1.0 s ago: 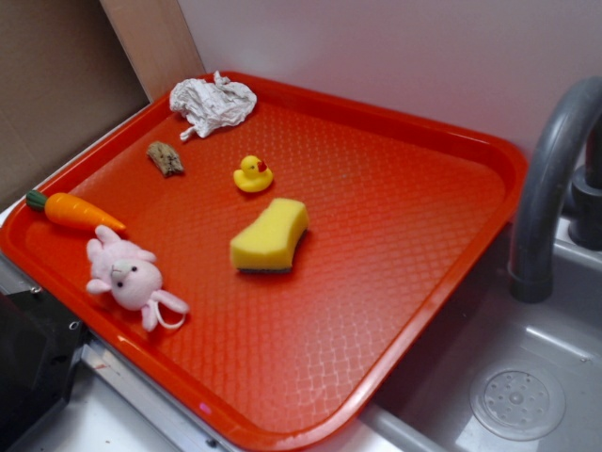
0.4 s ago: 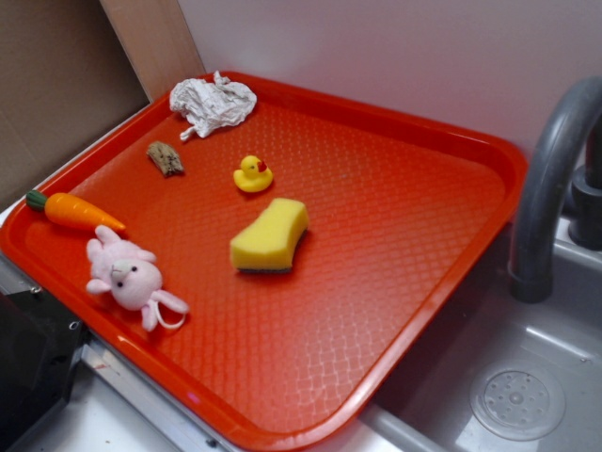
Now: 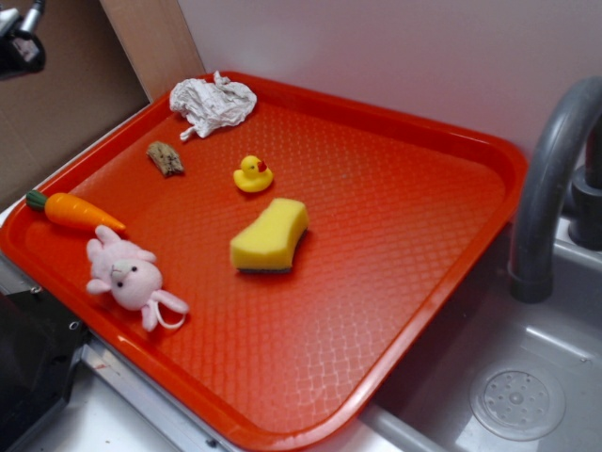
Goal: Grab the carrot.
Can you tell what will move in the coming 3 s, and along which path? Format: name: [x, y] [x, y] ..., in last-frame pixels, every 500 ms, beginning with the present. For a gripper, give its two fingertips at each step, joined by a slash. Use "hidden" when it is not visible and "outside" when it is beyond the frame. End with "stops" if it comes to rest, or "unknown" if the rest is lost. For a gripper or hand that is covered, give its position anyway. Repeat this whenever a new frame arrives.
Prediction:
orange toy carrot: [75, 212] [75, 212] [75, 212] [76, 212] [79, 212] [81, 189] [96, 137]
robot's right gripper: outside/[21, 62] outside/[74, 99] [34, 184]/[100, 151] [40, 235]/[104, 204] [58, 229]/[111, 204] [62, 195]/[107, 188] [95, 136]/[131, 142]

